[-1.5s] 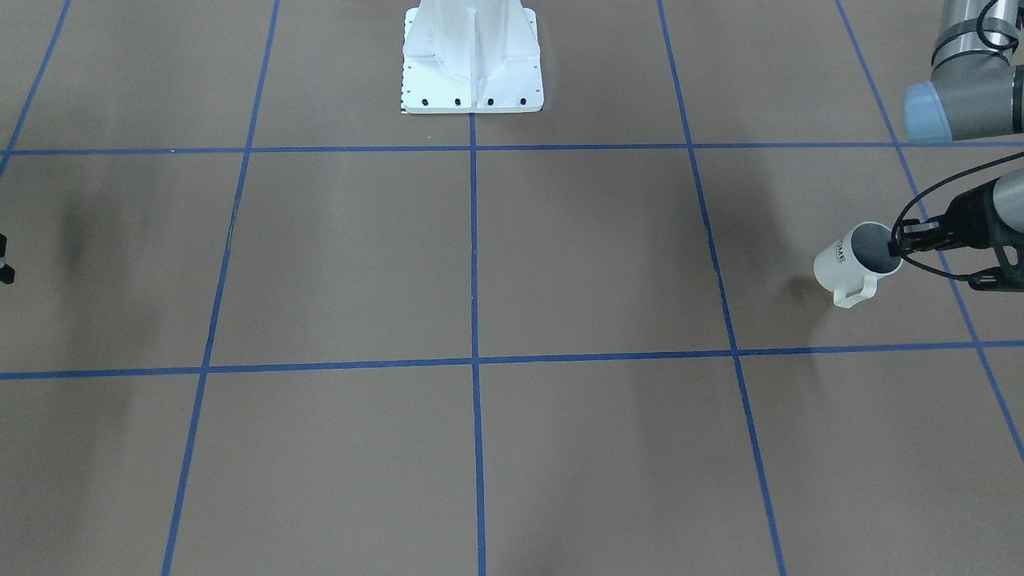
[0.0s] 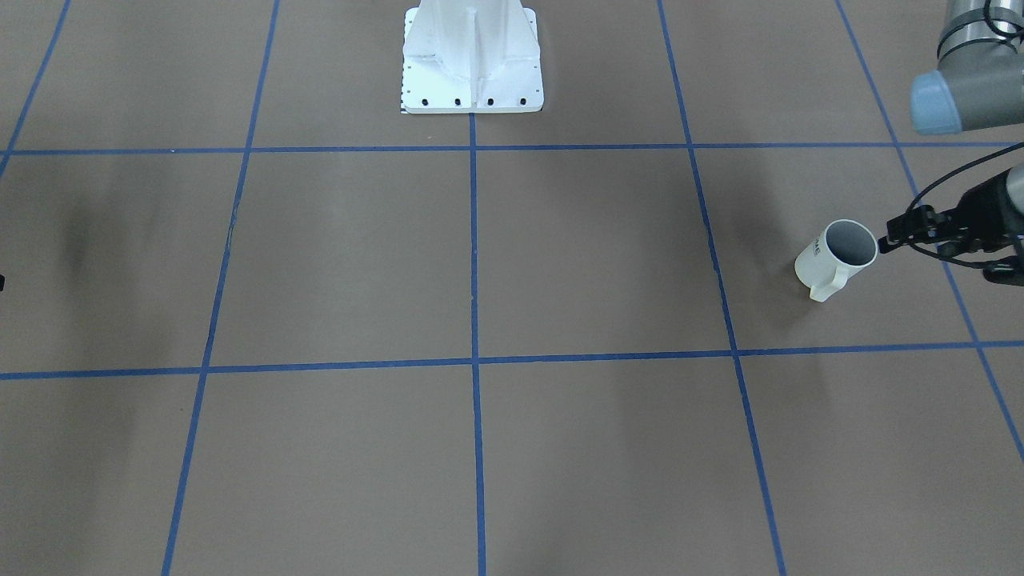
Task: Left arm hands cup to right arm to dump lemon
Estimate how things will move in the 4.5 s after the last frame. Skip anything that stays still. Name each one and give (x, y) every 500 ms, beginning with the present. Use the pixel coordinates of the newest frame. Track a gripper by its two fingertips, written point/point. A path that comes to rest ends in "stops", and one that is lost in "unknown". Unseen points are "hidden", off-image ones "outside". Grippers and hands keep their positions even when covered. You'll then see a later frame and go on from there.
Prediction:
robot's left gripper: (967, 259)/(910, 251) outside outside outside outside outside outside outside outside outside

